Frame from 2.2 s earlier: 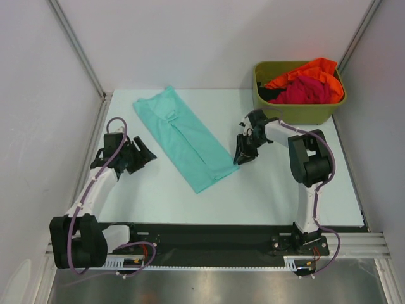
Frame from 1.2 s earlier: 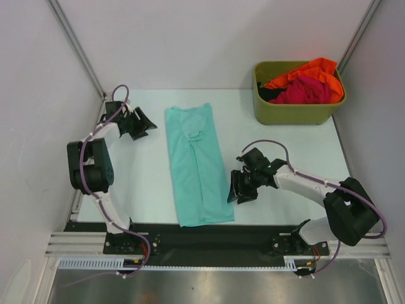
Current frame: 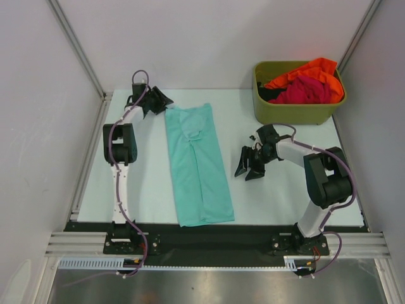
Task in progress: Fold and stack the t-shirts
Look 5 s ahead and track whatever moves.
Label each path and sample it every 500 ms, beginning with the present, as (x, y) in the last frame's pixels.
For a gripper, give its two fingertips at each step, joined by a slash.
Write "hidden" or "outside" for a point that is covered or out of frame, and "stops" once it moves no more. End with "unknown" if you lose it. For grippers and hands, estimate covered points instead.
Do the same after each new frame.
teal t-shirt: (197, 167) (197, 164) (196, 159) (195, 157) (195, 157) (195, 157) (195, 157) (195, 157) (195, 157) (194, 156) (194, 148)
robot's left gripper: (167, 108)/(173, 102) (163, 114)/(170, 107) (171, 105)/(171, 105) (158, 108)/(168, 100) (171, 174)/(182, 171) (166, 203)/(175, 199) (165, 210)/(173, 207) (167, 208)/(173, 206) (170, 208)/(173, 206) (170, 208)/(170, 208) (170, 178)/(170, 178)
robot's right gripper: (236, 175)/(245, 179) (235, 171)/(245, 176) (236, 172)/(247, 177) (232, 176)/(244, 182) (224, 196)/(236, 201) (223, 204)/(234, 208) (220, 204)/(230, 207) (219, 204)/(227, 207) (220, 206)/(223, 208) (222, 208)/(222, 208) (215, 169)/(215, 169)

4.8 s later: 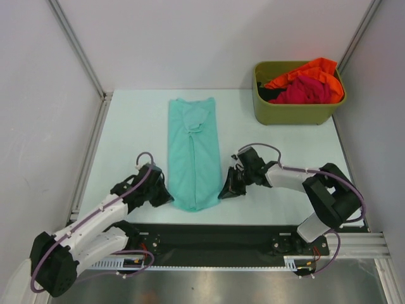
teal t-shirt: (194, 155) (194, 138) (194, 136) stops
robot's left gripper: (172, 198)/(172, 198) (169, 154)/(169, 154) (169, 141)/(169, 141) (170, 136)/(170, 136) (169, 137)/(170, 136) (163, 130)/(169, 126) (188, 146)/(191, 143) (179, 128)/(182, 125) (169, 125)/(174, 120) (179, 157)/(183, 154) (166, 160)/(172, 156)
robot's right gripper: (219, 197)/(219, 197) (218, 147)/(218, 147) (216, 136)/(216, 136) (216, 133)/(216, 133) (216, 129)/(218, 131) (223, 128)/(232, 132) (207, 145)/(208, 145) (211, 124)/(213, 125) (219, 124)/(225, 127) (204, 156)/(205, 156) (228, 158)/(230, 159)

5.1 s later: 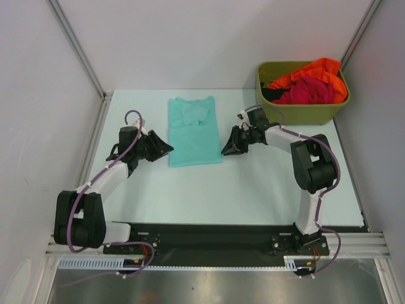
teal t-shirt: (194, 132) (194, 132) (194, 132) (194, 132) (194, 132) (194, 132) (194, 132) (193, 133) (193, 141) (195, 158) (197, 163)
robot's left gripper: (168, 153)/(173, 149) (179, 163)/(183, 159) (164, 173)/(170, 164) (165, 178)/(168, 169) (168, 169)/(170, 162) (170, 168)/(171, 161) (170, 167)/(171, 162) (171, 166)/(171, 166) (168, 175)/(168, 175) (166, 189)/(166, 189) (161, 195)/(161, 195)
robot's right gripper: (222, 153)/(223, 154) (205, 161)/(207, 163) (225, 164)/(233, 170) (220, 158)/(225, 164) (218, 159)/(222, 165) (218, 158)/(221, 164) (219, 158)/(221, 163) (220, 162)/(220, 162) (223, 169)/(223, 169) (223, 191)/(223, 191) (223, 199)/(223, 199)

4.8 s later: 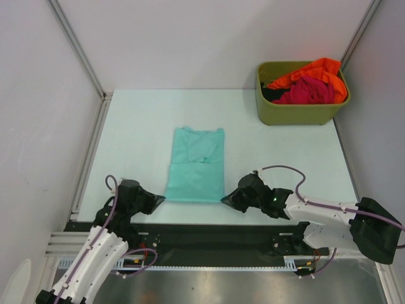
teal t-shirt: (197, 167) (197, 157) (196, 149) (196, 145) (197, 142) stops
robot's left gripper: (163, 198)/(163, 198) (167, 164)/(167, 164) (168, 128)/(168, 128) (174, 123)/(174, 123) (174, 123)/(174, 123) (177, 121)/(177, 121) (168, 112)/(176, 106) (180, 134)/(186, 130) (178, 145)/(184, 142) (181, 142)/(187, 139) (173, 148)/(179, 144)
robot's right gripper: (223, 200)/(223, 200) (224, 162)/(224, 162) (218, 132)/(218, 132) (220, 130)/(220, 130) (219, 127)/(219, 127) (220, 126)/(220, 126) (227, 122)/(237, 129) (200, 132)/(202, 134) (219, 158)/(219, 159) (200, 147)/(201, 148) (214, 150)/(216, 152)

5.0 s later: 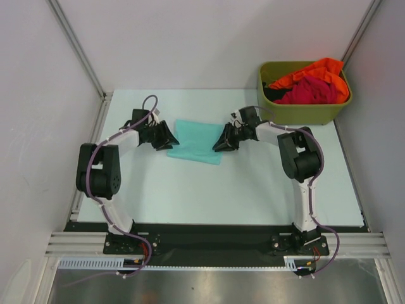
teal t-shirt: (197, 141) (197, 142) (197, 143) (197, 142) (197, 141) (197, 141) (197, 141) (197, 141) (204, 143) (214, 146) (242, 153)
robot's left gripper: (173, 147)/(179, 143) (175, 154)/(179, 151) (175, 143)/(179, 141) (185, 126)/(188, 122) (187, 118)/(189, 115) (172, 109)/(179, 104) (171, 156)/(179, 153) (168, 161)/(176, 158) (169, 161)/(177, 158) (172, 161)/(180, 157) (178, 174)/(185, 172)
robot's right gripper: (213, 149)/(215, 151) (188, 157)/(189, 158) (211, 146)/(213, 149) (209, 132)/(211, 134) (215, 123)/(218, 126) (214, 118)/(225, 124) (221, 124)/(235, 129) (220, 130)/(232, 134) (219, 131)/(226, 134) (225, 137)/(225, 137) (275, 159)/(275, 159)

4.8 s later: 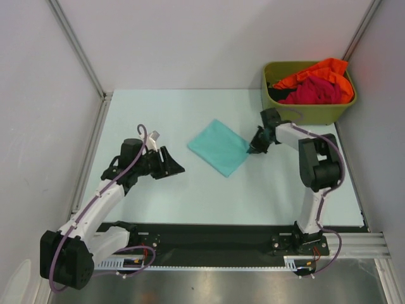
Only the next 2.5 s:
teal t-shirt: (220, 148) (287, 165) (310, 179) (324, 191) (326, 194) (327, 194)
robot's left gripper: (176, 171)/(184, 169) (180, 177)/(186, 176) (182, 179)/(187, 178) stops
robot's right gripper: (250, 152)/(250, 152) (317, 179)/(317, 179) (342, 203)/(342, 203) (349, 214)/(349, 214) (351, 217)/(351, 217) (346, 182)/(355, 199)

